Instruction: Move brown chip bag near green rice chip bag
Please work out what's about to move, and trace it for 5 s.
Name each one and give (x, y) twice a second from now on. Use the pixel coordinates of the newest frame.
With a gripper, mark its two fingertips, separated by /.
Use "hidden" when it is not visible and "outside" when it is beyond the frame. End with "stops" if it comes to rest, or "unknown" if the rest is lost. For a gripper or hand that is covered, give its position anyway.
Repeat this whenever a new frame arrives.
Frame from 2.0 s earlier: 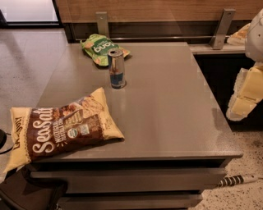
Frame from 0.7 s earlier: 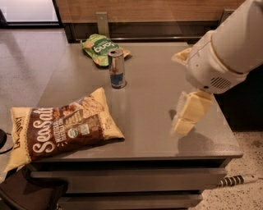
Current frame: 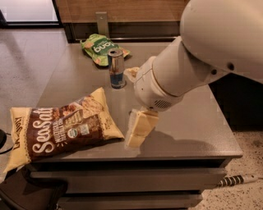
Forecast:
brown chip bag: (62, 129) (62, 129) (62, 129) (62, 129) (62, 129) (62, 130) (60, 137) (60, 135) (60, 132) (69, 125) (82, 109)
robot gripper: (124, 73)/(131, 147) (106, 74)/(113, 147) (99, 73)/(106, 145) (82, 78)/(90, 145) (74, 87)/(79, 151) (70, 99)/(71, 159) (69, 120)/(67, 153) (69, 127)/(67, 149) (68, 128)/(66, 144) (77, 116)/(75, 132) (88, 100)/(86, 115)

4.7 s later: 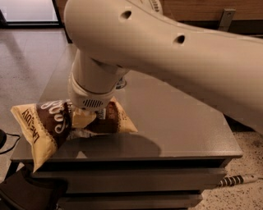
brown chip bag: (72, 123) (88, 102) (104, 82) (104, 82) (116, 76) (134, 66) (159, 52) (185, 34) (185, 28) (175, 30) (166, 32)
robot gripper: (80, 112)/(78, 128) (92, 94)/(91, 109) (104, 75)/(103, 91) (104, 75)/(103, 91) (116, 68)/(115, 83) (135, 58)/(133, 73) (158, 44)/(157, 57) (181, 27)/(181, 38) (182, 22)/(181, 33) (174, 25)/(173, 35) (166, 28)/(165, 37)

